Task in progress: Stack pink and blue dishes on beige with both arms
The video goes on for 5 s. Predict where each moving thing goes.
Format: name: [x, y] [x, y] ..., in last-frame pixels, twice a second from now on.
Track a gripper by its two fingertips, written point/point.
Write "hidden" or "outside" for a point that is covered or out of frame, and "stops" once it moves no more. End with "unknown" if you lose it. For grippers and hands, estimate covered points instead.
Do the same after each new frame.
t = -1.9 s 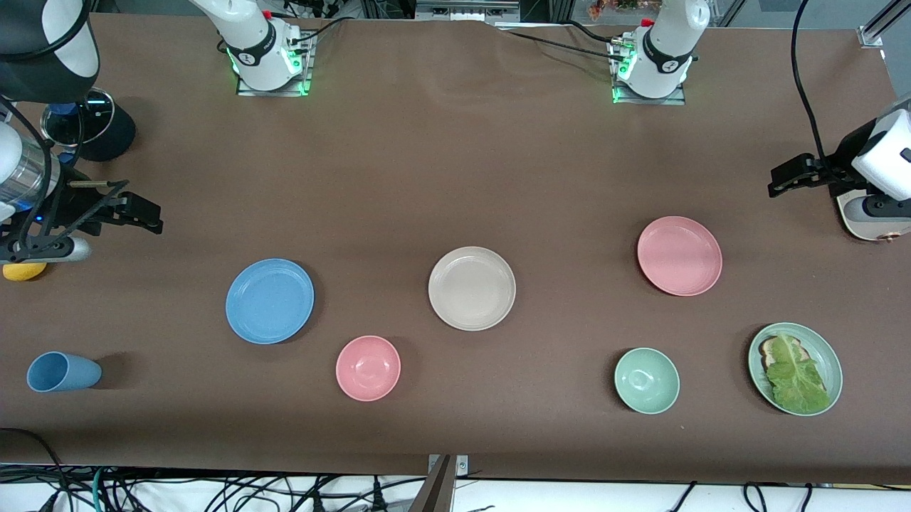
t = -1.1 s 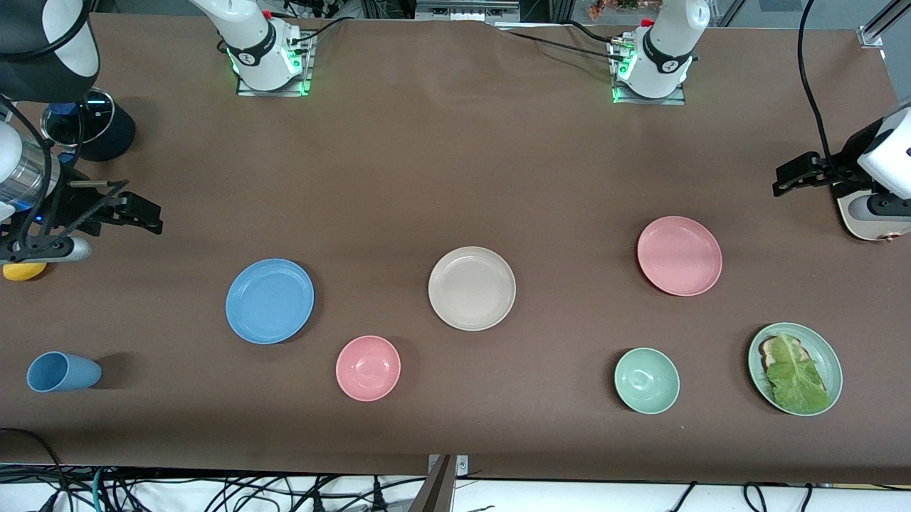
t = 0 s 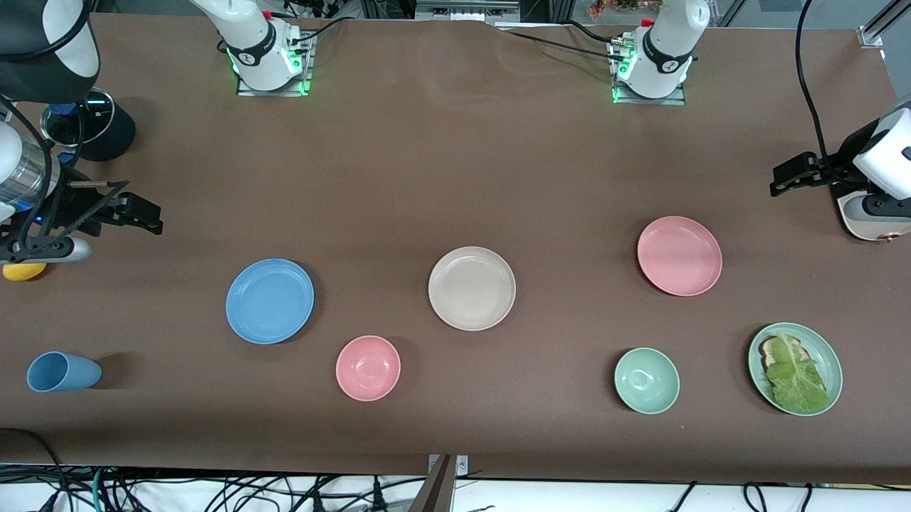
robot's left gripper: [773, 190]/[830, 192] [773, 190]/[829, 192] [769, 191]/[825, 193] [764, 193]/[820, 195] [770, 193]/[826, 195] [758, 206]/[811, 208] [722, 243]/[766, 243] [728, 267]/[769, 267] [706, 266]/[745, 266] [705, 262]/[734, 262] [714, 261]/[719, 261]

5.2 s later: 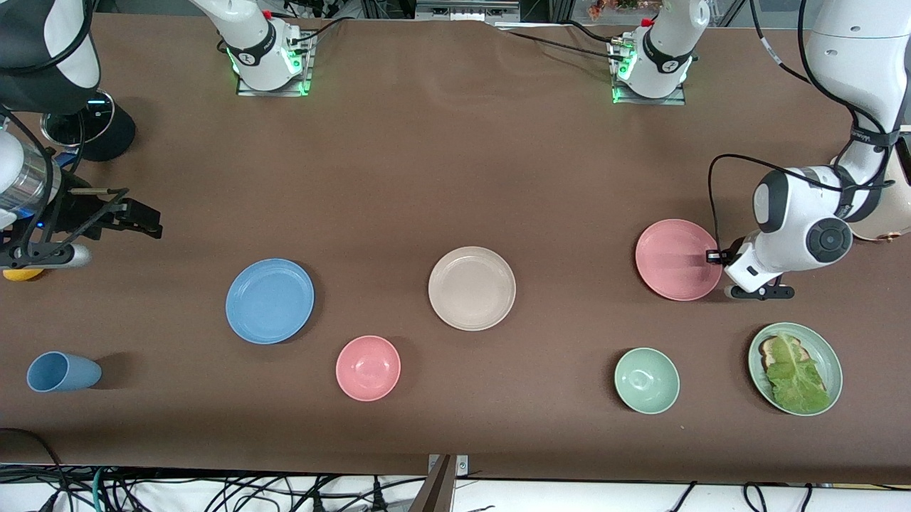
pink plate: [679, 260] [657, 269] [610, 269] [533, 262] [496, 270] [481, 278] [474, 286] stops
robot's left gripper: [714, 260]/[719, 260] [701, 263]/[703, 263] [652, 260]/[654, 260] [576, 251]/[579, 251] [528, 258]/[530, 258] [527, 272]/[530, 272] [518, 282]/[530, 279] [528, 294]/[565, 283] [581, 304]/[617, 289] [643, 302]/[682, 289] [692, 282]/[735, 277]
robot's right gripper: [102, 234]/[157, 233] [90, 235]/[145, 235] [95, 248]/[149, 249] [123, 266]/[173, 266] [139, 274]/[186, 274] [164, 277]/[208, 277] [191, 286]/[230, 286] [203, 293]/[235, 293] [216, 301]/[237, 301] [226, 303]/[228, 303] [221, 304]/[222, 304]

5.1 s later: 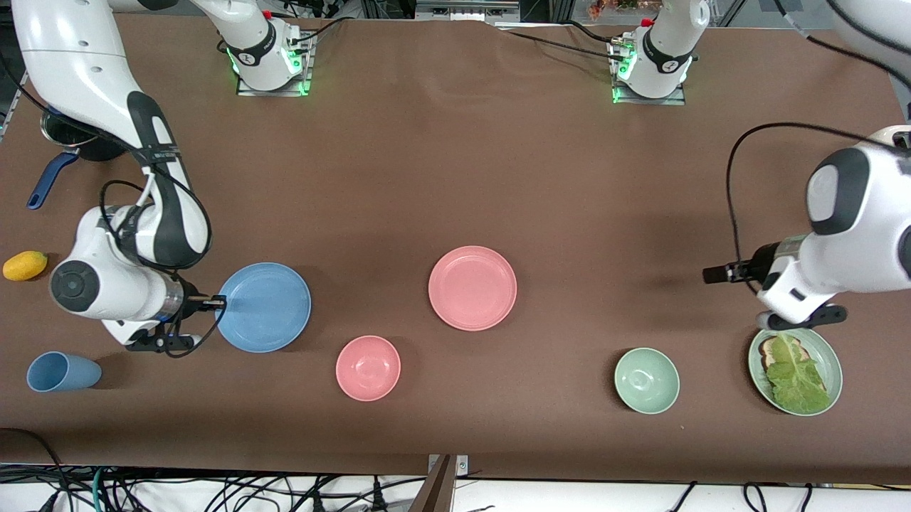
blue plate: [263, 307] [298, 288] [386, 272] [458, 262] [475, 270] [476, 280] stops
robot's left gripper: [705, 276]/[749, 270] [754, 242]/[804, 240] [764, 213]/[821, 213] [780, 180]/[836, 179] [778, 178]/[833, 177] [781, 175]/[837, 174] [784, 179]/[840, 178] [786, 189]/[842, 187] stops
robot's right gripper: [216, 305]/[218, 305] [231, 296]/[232, 295] [331, 275]/[332, 275] [412, 263]/[414, 263] [429, 268]/[430, 268] [431, 277]/[432, 277] [418, 283]/[429, 283] [366, 295]/[405, 296] [259, 294]/[306, 299] [185, 255]/[237, 260] [108, 187]/[166, 190]

